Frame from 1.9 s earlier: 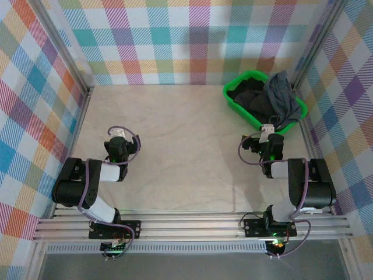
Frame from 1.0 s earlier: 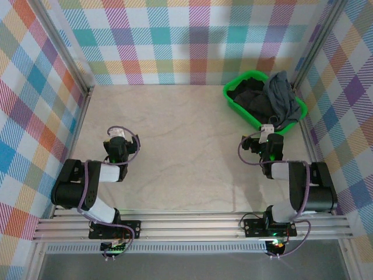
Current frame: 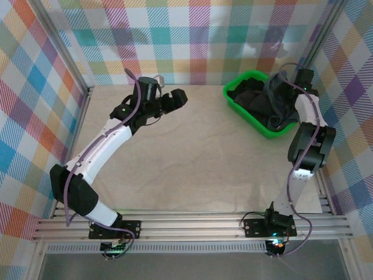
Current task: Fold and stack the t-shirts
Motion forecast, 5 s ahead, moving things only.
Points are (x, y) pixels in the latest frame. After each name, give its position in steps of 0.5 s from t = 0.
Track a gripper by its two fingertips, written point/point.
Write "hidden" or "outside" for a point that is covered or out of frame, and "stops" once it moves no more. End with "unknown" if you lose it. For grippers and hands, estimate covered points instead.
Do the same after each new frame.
grey-blue t-shirt: (283, 99) (282, 97) (243, 94) (201, 101) (194, 128) (189, 136) (182, 134) (173, 141) (164, 147) (159, 153) (154, 158)
robot's left gripper: (169, 104)/(183, 96) (165, 109)/(178, 102) (154, 115)/(169, 109) (118, 117)/(136, 108) (149, 145)/(162, 142) (153, 137)/(167, 135) (122, 133)/(137, 128) (152, 157)/(169, 154) (178, 172)/(189, 166) (156, 163)/(156, 163) (123, 170)/(124, 170)
robot's right gripper: (279, 92)/(292, 102) (282, 95)/(282, 95) (272, 36)/(272, 36) (186, 98)/(186, 98) (200, 115)/(200, 115) (217, 88)/(217, 88) (141, 110)/(151, 110) (193, 111)/(201, 114) (208, 119)/(216, 123) (200, 121)/(208, 124) (167, 134)/(175, 137)

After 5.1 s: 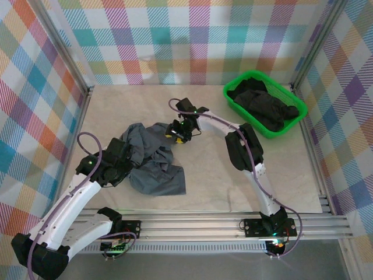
grey-blue t-shirt: (153, 159) (153, 159) (153, 159) (162, 150) (164, 134) (166, 111) (163, 131) (160, 151) (160, 151) (160, 151) (167, 140)
robot's left gripper: (123, 170)/(123, 170) (121, 169)/(122, 169) (120, 168)/(120, 168) (112, 154)/(113, 154) (104, 139)/(104, 139) (99, 119)/(99, 119) (88, 114)/(88, 113) (114, 130)/(114, 130) (117, 143)/(118, 142) stops
robot's right gripper: (168, 136)/(176, 140) (172, 139)/(180, 144) (175, 141)/(175, 142) (206, 99)/(206, 99) (226, 88)/(227, 89) (236, 70)/(236, 71) (248, 90)/(248, 90) (228, 120)/(236, 125) (167, 175)/(177, 168) (169, 174)/(169, 174) (191, 97)/(191, 97)

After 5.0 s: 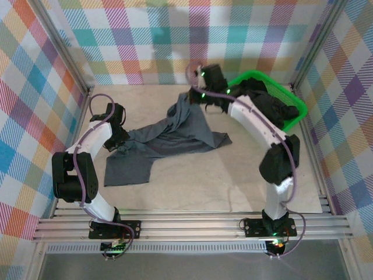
grey-blue t-shirt: (167, 140) (170, 134) (168, 133) (164, 133) (164, 133) (172, 134) (185, 139) (184, 139) (183, 139) (183, 139) (182, 136)
robot's left gripper: (117, 145)/(117, 145) (116, 142)/(116, 142) (105, 126)/(107, 125) (100, 146)/(108, 136) (123, 156)/(131, 147) (119, 158)/(127, 151) (119, 171)/(128, 165) (122, 183)/(130, 177) (120, 162)/(128, 158) (122, 159)/(128, 157) (129, 159)/(129, 159)
robot's right gripper: (192, 95)/(192, 95) (207, 94)/(216, 97) (223, 129)/(229, 132) (222, 148)/(228, 152) (220, 146)/(224, 149) (237, 144)/(238, 144) (249, 151)/(249, 151) (245, 152)/(245, 152) (242, 152)/(242, 152) (242, 151)/(242, 151) (242, 149)/(242, 149)

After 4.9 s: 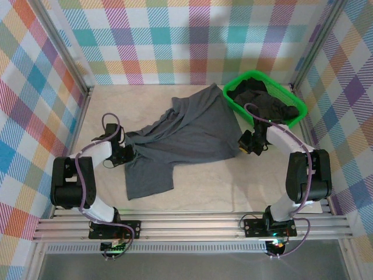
grey-blue t-shirt: (183, 139) (178, 123) (172, 106) (167, 92) (160, 85) (154, 78) (150, 81) (152, 123) (153, 140) (159, 137) (163, 136)
robot's left gripper: (129, 159)/(130, 159) (122, 154)/(122, 154) (105, 98)/(105, 97) (56, 70)/(56, 69) (64, 60)/(64, 59) (68, 38)/(68, 38) (79, 98)/(79, 98) (121, 183)/(125, 172) (117, 168)/(122, 159) (120, 148)/(125, 140) (125, 135)/(131, 127)
robot's right gripper: (242, 149)/(242, 149) (240, 147)/(241, 147) (235, 89)/(235, 89) (266, 50)/(266, 50) (246, 47)/(246, 47) (229, 21)/(229, 21) (246, 59)/(246, 59) (238, 141)/(243, 146) (209, 132)/(215, 134) (209, 134)/(213, 135) (213, 120)/(220, 122)

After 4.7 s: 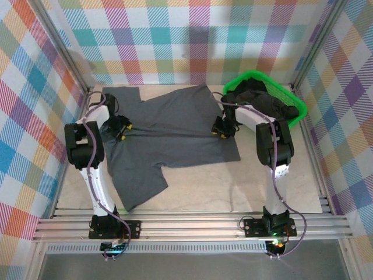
grey-blue t-shirt: (163, 136) (163, 136) (163, 136) (163, 136) (165, 136) (173, 136) (184, 136) stops
green plastic basket: (265, 104) (268, 103) (271, 102) (277, 103) stops
pile of black t-shirts: (262, 104) (265, 103) (269, 103) (274, 103) stops
robot's left gripper: (125, 137)/(130, 130) (118, 137)/(124, 128) (117, 159)/(123, 150) (117, 182)/(122, 172) (119, 171)/(124, 161) (120, 172)/(125, 163) (127, 185)/(134, 176) (134, 205)/(141, 197) (141, 199)/(141, 199) (145, 203)/(145, 203) (146, 204)/(146, 204)
robot's right gripper: (214, 133)/(220, 136) (212, 104)/(219, 107) (226, 102)/(232, 105) (213, 101)/(219, 103) (194, 111)/(199, 112) (215, 113)/(219, 115) (220, 112)/(227, 115) (226, 125)/(233, 129) (245, 152)/(251, 157) (257, 163)/(263, 169) (260, 168)/(260, 169)

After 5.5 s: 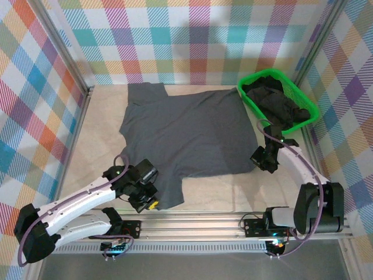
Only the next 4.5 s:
grey-blue t-shirt: (185, 140) (185, 140) (186, 132) (186, 128) stops
robot's left gripper: (154, 205)/(154, 205) (156, 187)/(156, 187) (147, 148)/(147, 148) (138, 129)/(138, 129) (138, 122)/(138, 122) (138, 120)/(139, 120) (133, 121)/(141, 114) (128, 169)/(135, 160) (126, 166)/(132, 158) (126, 159)/(127, 159)
robot's right gripper: (258, 165)/(258, 165) (260, 165)/(260, 165) (257, 150)/(257, 150) (255, 137)/(255, 137) (253, 129)/(253, 129) (252, 127)/(253, 127) (247, 122)/(253, 125) (247, 141)/(256, 146) (247, 147)/(256, 152) (251, 148)/(253, 149)

